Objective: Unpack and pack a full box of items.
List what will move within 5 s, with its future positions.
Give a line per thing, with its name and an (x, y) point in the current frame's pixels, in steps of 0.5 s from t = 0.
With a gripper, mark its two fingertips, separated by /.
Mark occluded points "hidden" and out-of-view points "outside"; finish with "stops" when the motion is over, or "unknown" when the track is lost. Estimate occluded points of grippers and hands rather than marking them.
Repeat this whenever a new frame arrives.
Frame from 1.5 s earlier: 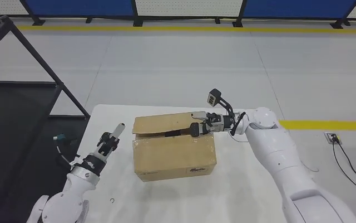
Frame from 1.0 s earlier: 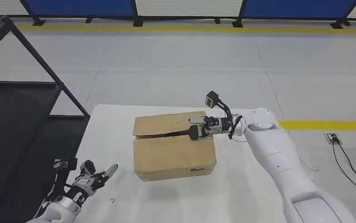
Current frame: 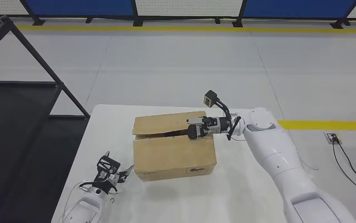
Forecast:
clear tape strip: (134, 152) (134, 152) (134, 152) (134, 152) (135, 152) (131, 149) (125, 148) (122, 148) (119, 147) (116, 145) (113, 143)
robot's left gripper: (105, 151)/(135, 166) (110, 147)/(139, 161) (103, 144)/(134, 155) (111, 145)/(140, 160) (113, 141)/(143, 154) (124, 144)/(129, 146) (115, 148)/(115, 148) (108, 149)/(109, 149) (102, 147)/(102, 147) (96, 147)/(97, 147) (92, 141)/(92, 141)
robot's right gripper: (188, 120)/(188, 133) (188, 121)/(188, 133) (187, 120)/(188, 133) (187, 120)/(188, 132) (187, 120)/(188, 132) (187, 120)/(188, 132) (185, 119)/(187, 131) (182, 119)/(186, 132) (180, 121)/(186, 133) stops

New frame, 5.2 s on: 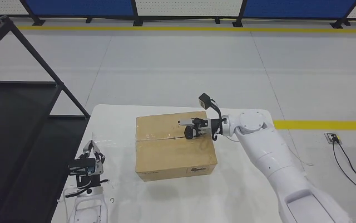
clear tape strip: (112, 142) (111, 134) (124, 134) (129, 130) (137, 130) (146, 131) (149, 136) (133, 152) (133, 153) (133, 151) (127, 141)
robot's left gripper: (91, 140)/(91, 140) (89, 133)/(109, 133) (80, 132)/(125, 133) (83, 125)/(128, 127) (96, 117)/(139, 123) (123, 115)/(161, 128) (141, 114)/(176, 132) (77, 140)/(124, 143) (82, 159)/(120, 165) (103, 147)/(136, 157) (93, 137)/(128, 141)

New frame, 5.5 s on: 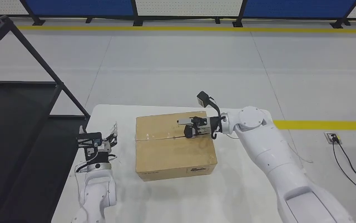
clear tape strip: (122, 133) (129, 127) (139, 123) (152, 118) (163, 122) (164, 127) (164, 131) (163, 136) stops
robot's left gripper: (78, 128)/(118, 124) (85, 118)/(127, 117) (103, 114)/(145, 117) (122, 115)/(162, 122) (131, 114)/(168, 124) (133, 117)/(170, 127) (139, 120)/(173, 133) (142, 121)/(174, 136) (121, 120)/(158, 130) (104, 131)/(140, 140) (103, 132)/(139, 141)
robot's right gripper: (178, 121)/(186, 132) (180, 121)/(187, 132) (181, 120)/(187, 131) (183, 119)/(189, 130) (186, 114)/(191, 125) (191, 115)/(194, 125) (194, 111)/(191, 118) (183, 121)/(185, 130) (178, 123)/(184, 134) (177, 121)/(183, 133) (169, 113)/(173, 123)

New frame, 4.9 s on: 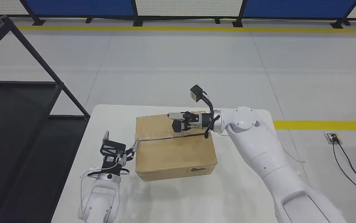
robot's left gripper: (103, 132)/(140, 141) (103, 131)/(139, 140) (103, 131)/(140, 139) (104, 130)/(141, 138) (101, 131)/(138, 137) (100, 129)/(138, 135) (78, 127)/(120, 128) (59, 129)/(104, 126) (38, 135)/(86, 128) (24, 145)/(72, 134) (12, 153)/(61, 139)
robot's right gripper: (169, 115)/(174, 125) (168, 118)/(171, 125) (165, 124)/(173, 132) (167, 120)/(172, 131) (156, 130)/(167, 139) (165, 135)/(167, 136) (175, 133)/(175, 133) (183, 128)/(183, 128) (169, 138)/(169, 138) (156, 140)/(156, 140) (144, 138)/(144, 138)

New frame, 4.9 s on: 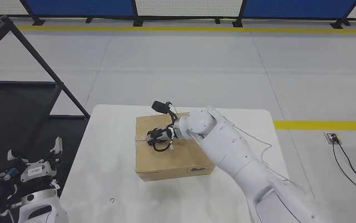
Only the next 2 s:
robot's left gripper: (12, 152)/(61, 138) (19, 153)/(67, 140) (35, 145)/(82, 136) (47, 138)/(95, 131) (50, 136)/(97, 129)
robot's right gripper: (146, 139)/(146, 139) (139, 137)/(139, 137) (161, 104)/(161, 104) (204, 86)/(202, 88) (214, 86)/(205, 92)

